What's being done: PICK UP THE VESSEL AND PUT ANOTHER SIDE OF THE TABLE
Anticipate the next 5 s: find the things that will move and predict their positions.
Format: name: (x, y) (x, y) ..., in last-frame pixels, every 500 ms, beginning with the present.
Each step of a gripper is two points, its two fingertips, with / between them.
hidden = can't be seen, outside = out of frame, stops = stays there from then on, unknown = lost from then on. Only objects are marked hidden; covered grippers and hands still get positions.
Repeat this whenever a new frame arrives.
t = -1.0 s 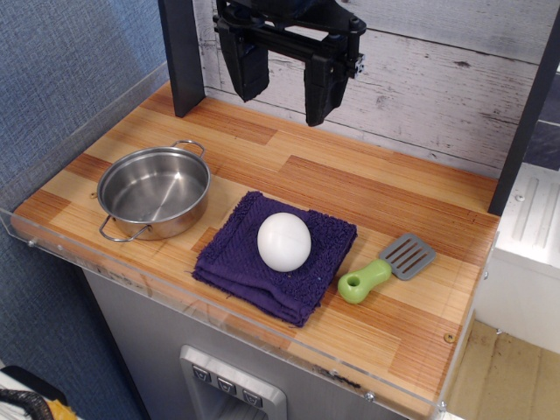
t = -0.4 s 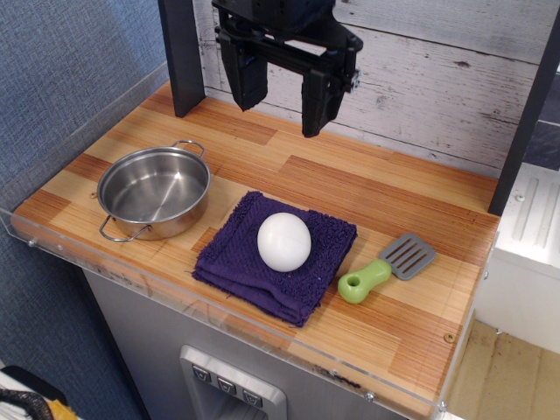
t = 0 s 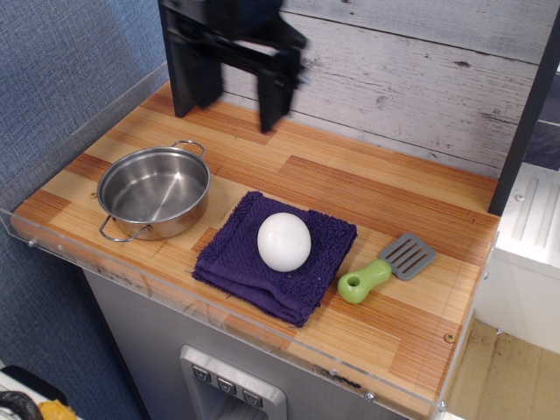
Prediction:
small steel pot: (155, 192) (155, 192) (155, 192) (155, 192) (147, 191) (141, 190) (145, 197) (186, 172) (213, 155) (290, 145) (372, 159)
black robot gripper: (206, 106)/(267, 130) (151, 135)/(208, 157) (155, 177)/(205, 197) (167, 189)/(214, 210) (172, 200)/(192, 209) (171, 206)/(183, 212) (172, 201)/(184, 206) (187, 147)/(198, 151) (212, 122)/(222, 125) (294, 111)/(305, 115) (385, 129)/(396, 132)

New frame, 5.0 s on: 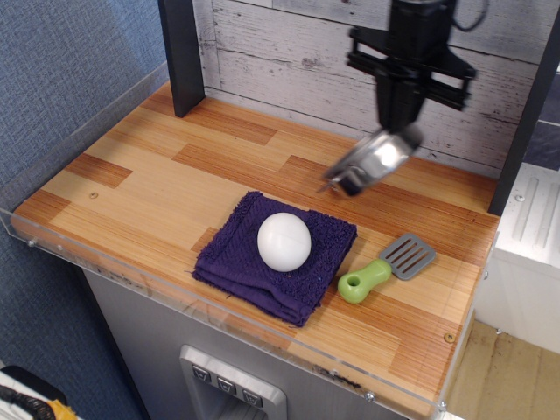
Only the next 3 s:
small steel pot: (372, 159) (360, 179) (339, 193) (351, 186) (355, 177) (340, 181) (331, 190)
purple folded cloth: (275, 257) (273, 259) (263, 266) stops
white egg: (283, 241) (281, 243) (268, 252) stops
black robot gripper: (385, 129)/(396, 132) (390, 179)/(402, 183) (376, 215)/(388, 220) (383, 226)/(395, 230) (372, 230)/(384, 234) (359, 210)/(388, 221) (349, 186)/(403, 208)

